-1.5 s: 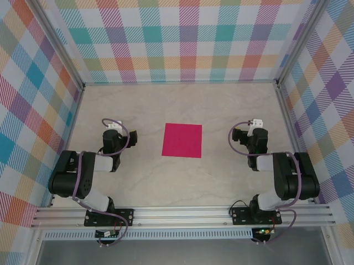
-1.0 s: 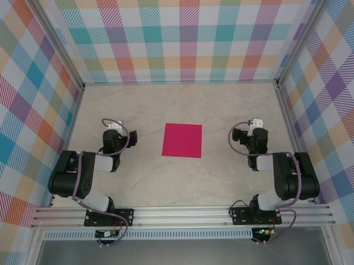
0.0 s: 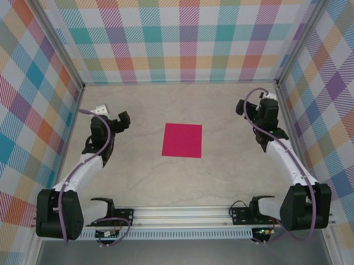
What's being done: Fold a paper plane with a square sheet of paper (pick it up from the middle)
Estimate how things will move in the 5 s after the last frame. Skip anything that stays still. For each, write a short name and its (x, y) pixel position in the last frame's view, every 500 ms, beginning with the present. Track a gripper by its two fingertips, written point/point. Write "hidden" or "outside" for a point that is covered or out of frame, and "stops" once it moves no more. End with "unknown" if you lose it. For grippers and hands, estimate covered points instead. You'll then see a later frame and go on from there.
red square paper sheet: (182, 140) (182, 140) (182, 140) (190, 149) (203, 164) (206, 167) (206, 167) (206, 167) (199, 166) (175, 152) (180, 158)
robot's left gripper: (104, 119)/(123, 113) (105, 122)/(123, 113) (106, 128)/(125, 120) (108, 130)/(127, 122) (110, 131)/(128, 123) (110, 132)/(128, 124) (110, 133)/(129, 125) (111, 133)/(129, 125) (117, 134)/(133, 126) (139, 143)/(151, 135) (150, 146)/(162, 140)
robot's right gripper: (242, 103)/(261, 110) (196, 129)/(213, 135) (165, 131)/(181, 136) (166, 138)/(183, 142) (188, 163)/(207, 164) (194, 161)/(213, 160) (194, 164)/(213, 164) (195, 165)/(212, 164) (193, 161)/(198, 161) (175, 148)/(178, 150) (181, 153)/(188, 156)

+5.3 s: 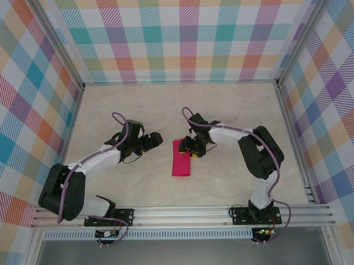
robot's left gripper: (149, 147)/(161, 140) (150, 148)/(162, 142) (162, 151)/(170, 147) (167, 151)/(171, 149) (171, 151)/(173, 150) (172, 150)/(173, 149) (173, 151)/(173, 151) (176, 152)/(176, 152) stops

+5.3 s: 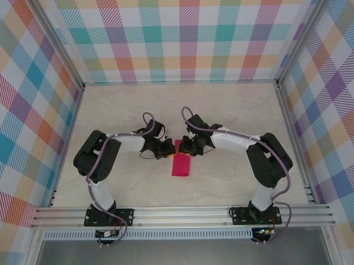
robot's right gripper: (180, 152)/(183, 153) (181, 158)/(184, 159) (182, 159)/(184, 160) (183, 154)/(184, 155) (192, 154)/(193, 155) (185, 149)/(186, 150) (194, 143)/(195, 143) (185, 143)/(186, 143) (192, 140)/(193, 140) (189, 141)/(190, 142) (187, 164)/(189, 165)

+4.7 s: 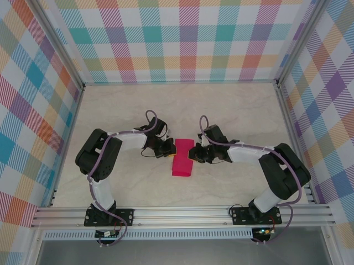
red square paper sheet: (183, 157) (183, 157) (183, 157) (183, 158) (183, 158) (183, 158) (182, 156) (181, 151) (182, 147) stops
robot's left gripper: (175, 155)/(175, 155) (175, 155)/(175, 155) (175, 155)/(175, 155) (175, 155)/(175, 155) (175, 155)/(175, 155) (175, 155)/(175, 155) (174, 153)/(174, 153) (163, 154)/(166, 152) (178, 156)/(179, 156) (189, 155)/(189, 155) (189, 156)/(189, 156)
robot's right gripper: (188, 157)/(189, 157) (187, 166)/(189, 167) (188, 169)/(189, 170) (188, 174)/(190, 175) (189, 175)/(190, 176) (186, 161)/(187, 161) (185, 155)/(186, 155) (176, 146)/(177, 146) (188, 147)/(188, 148) (192, 143)/(193, 143) (192, 148)/(193, 148)

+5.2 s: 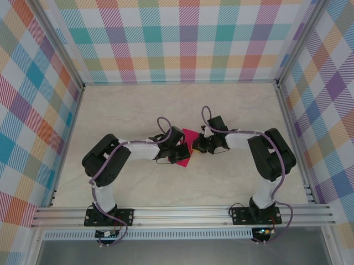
robot's right gripper: (192, 148)/(192, 148) (192, 149)/(192, 149) (192, 149)/(192, 149) (193, 145)/(193, 146) (198, 139)/(198, 139) (192, 142)/(192, 142) (192, 145)/(192, 145) (197, 136)/(197, 136) (201, 133)/(201, 133) (191, 147)/(191, 147) (192, 147)/(192, 147)

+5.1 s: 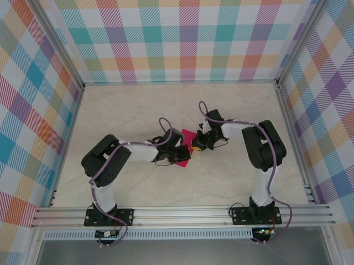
red square paper sheet: (183, 148) (183, 148) (183, 148) (184, 147) (184, 148) (180, 152) (178, 155) stops
robot's left gripper: (190, 159)/(190, 159) (189, 161)/(189, 161) (186, 166)/(186, 166) (178, 163)/(179, 163) (157, 157)/(166, 153) (161, 162)/(169, 157) (164, 172)/(173, 166) stops
robot's right gripper: (192, 147)/(192, 147) (192, 147)/(192, 147) (192, 147)/(192, 147) (192, 143)/(194, 144) (187, 135)/(193, 136) (178, 143)/(184, 143) stops

